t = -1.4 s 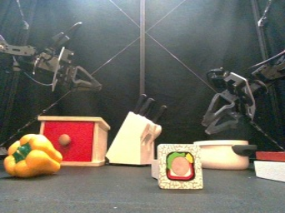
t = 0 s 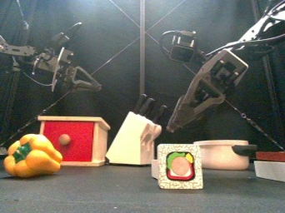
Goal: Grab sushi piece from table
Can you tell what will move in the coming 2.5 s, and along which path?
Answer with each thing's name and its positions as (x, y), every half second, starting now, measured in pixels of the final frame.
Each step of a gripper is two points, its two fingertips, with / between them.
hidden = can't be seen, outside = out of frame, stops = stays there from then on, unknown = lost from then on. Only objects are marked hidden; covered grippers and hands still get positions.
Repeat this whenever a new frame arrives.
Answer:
robot's right gripper: (180, 110)/(171, 120) (192, 123)/(175, 136) (181, 137)/(165, 144) (176, 157)/(162, 158) stops

